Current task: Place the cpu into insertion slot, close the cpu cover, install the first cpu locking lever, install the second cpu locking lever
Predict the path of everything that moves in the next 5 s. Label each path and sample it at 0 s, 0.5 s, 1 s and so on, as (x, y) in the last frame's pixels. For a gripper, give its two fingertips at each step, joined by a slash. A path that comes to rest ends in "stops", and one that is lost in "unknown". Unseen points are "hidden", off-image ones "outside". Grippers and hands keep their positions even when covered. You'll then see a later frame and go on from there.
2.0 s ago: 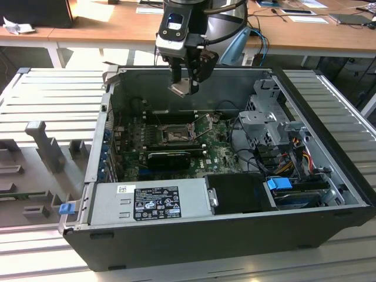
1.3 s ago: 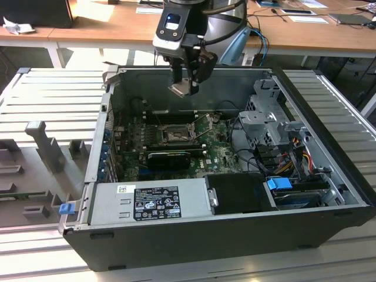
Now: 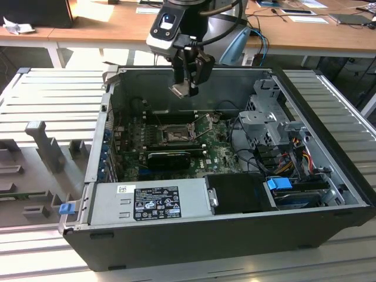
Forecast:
silver CPU chip: (183, 89) (183, 89) (183, 90) (183, 90) (183, 91) (183, 93) (184, 95) (184, 96) (184, 97) stops
gripper: (192, 96)/(180, 85) (192, 96)/(181, 86) (191, 97)/(181, 86) (191, 97)/(182, 86) (191, 98)/(183, 86) (190, 98)/(184, 87) (189, 100)/(185, 88) (189, 104)/(185, 92) (189, 105)/(185, 93) stops

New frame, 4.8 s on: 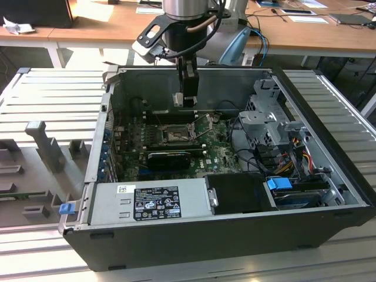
silver CPU chip: (184, 99) (184, 101) (184, 103) (184, 105) (183, 107) (183, 110) (183, 112) (183, 115) (182, 118) (182, 120) (182, 123)
gripper: (188, 107)/(185, 95) (188, 108)/(185, 96) (188, 110)/(185, 98) (188, 111)/(185, 99) (187, 115)/(185, 103) (187, 118)/(185, 106) (186, 121)/(185, 108) (186, 122)/(185, 110) (185, 125)/(183, 113) (184, 128)/(183, 116) (184, 130)/(183, 118)

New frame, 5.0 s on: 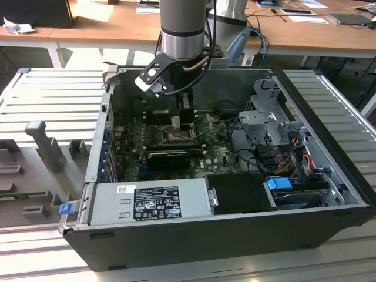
silver CPU chip: (182, 123) (181, 125) (181, 126) (181, 127) (180, 127) (179, 129) (179, 130) (178, 131) stops
gripper: (184, 130)/(183, 118) (184, 131)/(182, 119) (184, 134)/(182, 122) (184, 134)/(182, 122) (183, 135)/(182, 123) (182, 137)/(181, 125) (181, 136)/(180, 124) (180, 138)/(179, 126) (179, 139)/(178, 127) stops

